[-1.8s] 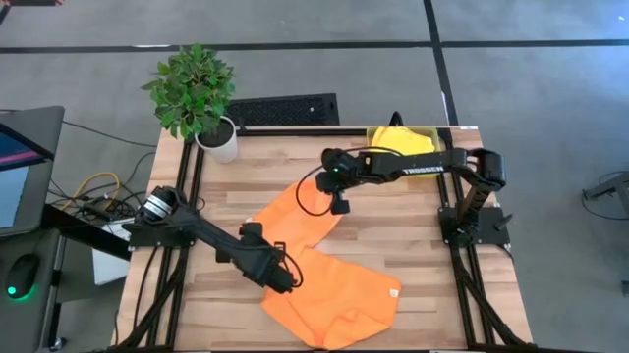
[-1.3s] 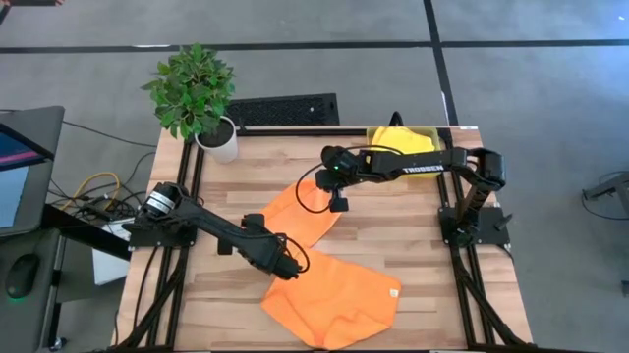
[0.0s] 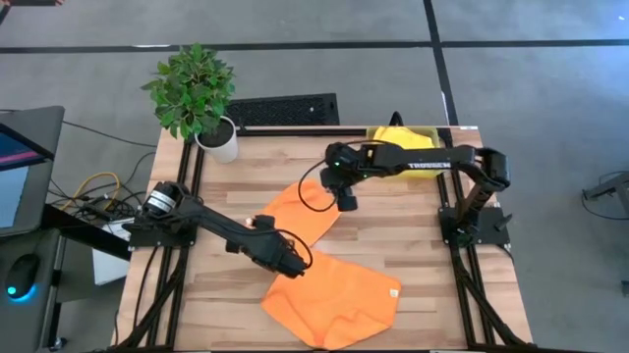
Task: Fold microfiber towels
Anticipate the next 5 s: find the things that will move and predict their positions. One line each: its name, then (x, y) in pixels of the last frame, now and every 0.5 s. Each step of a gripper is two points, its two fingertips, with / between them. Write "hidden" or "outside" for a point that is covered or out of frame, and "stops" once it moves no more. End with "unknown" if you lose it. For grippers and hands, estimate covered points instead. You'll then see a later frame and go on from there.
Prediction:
orange microfiber towel: (293, 219) (293, 219) (293, 219) (293, 219) (292, 219) (297, 212) (305, 200) (309, 187) (310, 181) (313, 177) (314, 176)
robot's left gripper: (254, 240)/(266, 241) (267, 271)/(278, 269) (270, 265)/(279, 263) (269, 266)/(278, 264) (271, 260)/(274, 259) (273, 256)/(273, 256) (300, 230)/(300, 230) (311, 193)/(311, 193) (315, 172)/(315, 172) (320, 162)/(320, 162) (325, 158)/(326, 159)
robot's right gripper: (326, 191)/(325, 180) (346, 198)/(344, 187) (348, 208)/(346, 198) (350, 210)/(347, 200) (348, 209)/(345, 199) (347, 206)/(345, 196) (353, 197)/(352, 188) (359, 186)/(358, 176) (362, 180)/(361, 170) stops

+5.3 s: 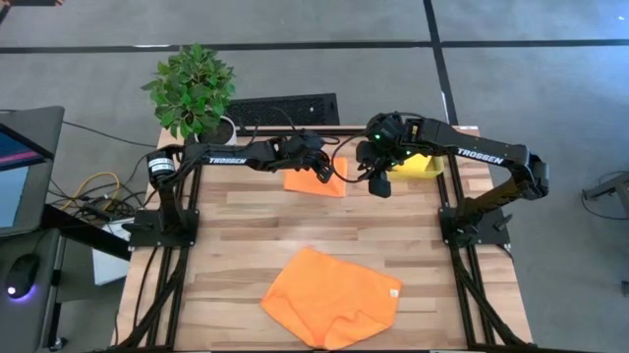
orange microfiber towel: (316, 176) (316, 175) (316, 175) (316, 175) (316, 175) (316, 175) (316, 174) (318, 171) (324, 166) (339, 161) (366, 157)
robot's left gripper: (324, 156)/(329, 160) (312, 150)/(318, 157) (278, 143)/(286, 150) (273, 146)/(281, 152) stops
robot's right gripper: (359, 179)/(359, 169) (354, 179)/(354, 170) (324, 185)/(323, 176) (332, 176)/(333, 168) (337, 195)/(332, 187) (330, 197)/(327, 188) (332, 195)/(330, 187) (335, 190)/(334, 181) (345, 174)/(344, 173) (359, 157)/(359, 156) (388, 148)/(388, 148)

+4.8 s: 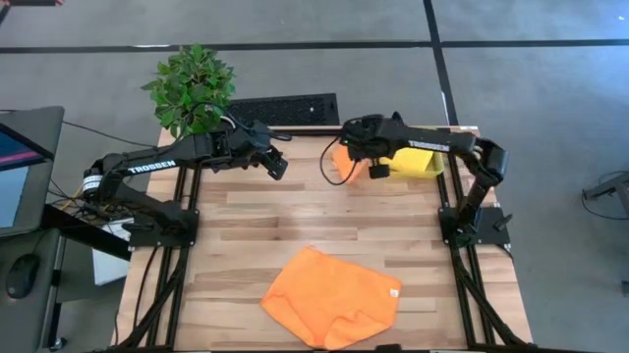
orange microfiber towel: (356, 159) (380, 155) (395, 153) stops
robot's left gripper: (273, 147)/(282, 153) (274, 148)/(282, 154) (275, 149)/(283, 155) (275, 149)/(283, 156) (275, 149)/(283, 156) (274, 151)/(282, 158) (274, 158)/(281, 165) (286, 182)/(291, 191) (300, 239)/(302, 248) (308, 265)/(310, 275) (307, 256)/(308, 266)
robot's right gripper: (375, 147)/(374, 147) (408, 154)/(408, 154) (425, 156)/(425, 155) (426, 157)/(428, 153) (428, 160)/(432, 148) (426, 150)/(435, 137) (423, 147)/(433, 134) (386, 176)/(393, 161) (386, 206)/(387, 188) (387, 212)/(388, 194) (387, 212)/(388, 194)

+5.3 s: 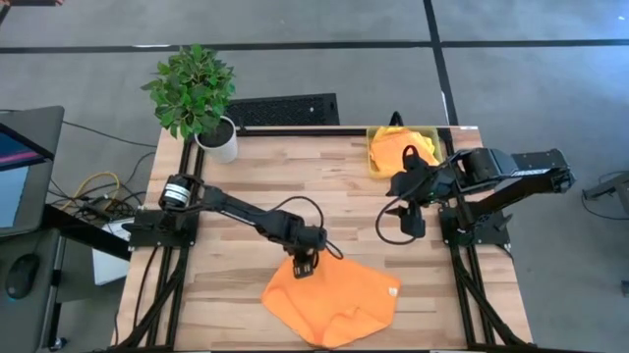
orange microfiber towel: (330, 296) (327, 263) (326, 238) (324, 231) stops
robot's left gripper: (305, 248)/(307, 258) (304, 218)/(308, 227) (301, 198)/(307, 206) (303, 192)/(309, 200) (296, 198)/(301, 207) (286, 230)/(290, 240) (272, 241)/(277, 251) (258, 245)/(264, 254) (255, 242)/(262, 251) stops
robot's right gripper: (387, 212)/(388, 194) (387, 212)/(388, 194) (387, 212)/(388, 194) (387, 212)/(388, 194) (387, 212)/(388, 195) (367, 224)/(367, 207) (348, 242)/(345, 227) (340, 255)/(335, 241) (344, 251)/(339, 237) (342, 246)/(342, 245) (347, 253)/(345, 244)

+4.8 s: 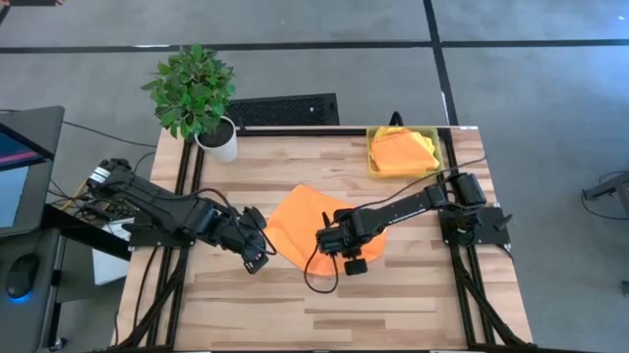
robot's left gripper: (256, 240)/(262, 250) (256, 239)/(262, 248) (256, 239)/(263, 248) (258, 234)/(264, 243) (273, 225)/(275, 235) (275, 221)/(277, 230) (278, 223)/(279, 233) (276, 229)/(276, 231) (273, 234)/(273, 234) (275, 220)/(275, 220) (287, 201)/(287, 201)
robot's right gripper: (346, 249)/(345, 243) (345, 254)/(342, 241) (346, 250)/(343, 240) (346, 247)/(346, 247) (348, 247)/(348, 246) (348, 247)/(348, 247) (347, 244)/(347, 243) (348, 244)/(348, 243) (350, 248)/(350, 247) (367, 251)/(367, 251) (379, 229)/(379, 228)

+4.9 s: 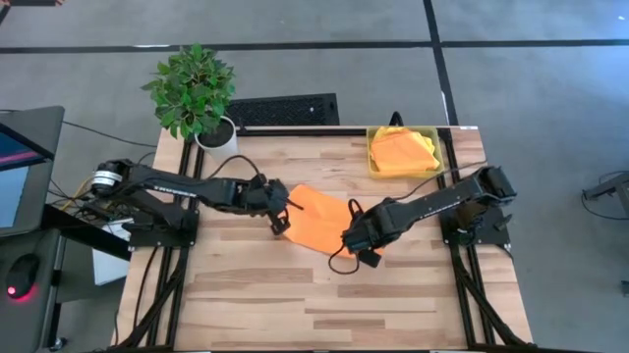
orange microfiber towel: (329, 224) (331, 219) (332, 220) (332, 220) (332, 220) (332, 220) (333, 220) (338, 221) (351, 228) (361, 232) (367, 235)
robot's left gripper: (286, 204)/(286, 204) (290, 185)/(290, 185) (290, 181)/(290, 182) (286, 174)/(291, 180) (279, 213)/(279, 222) (280, 213)/(280, 223) (282, 211)/(283, 220) (296, 210)/(296, 210) (332, 225)/(332, 225) (366, 233)/(366, 233) (376, 246)/(376, 246)
robot's right gripper: (377, 234)/(378, 234) (388, 223)/(389, 222) (389, 224)/(391, 221) (386, 223)/(392, 212) (377, 229)/(385, 216) (372, 231)/(379, 219) (371, 231)/(378, 219) (373, 230)/(381, 218) (381, 224)/(388, 211) (394, 218)/(401, 206) (401, 212)/(408, 200)

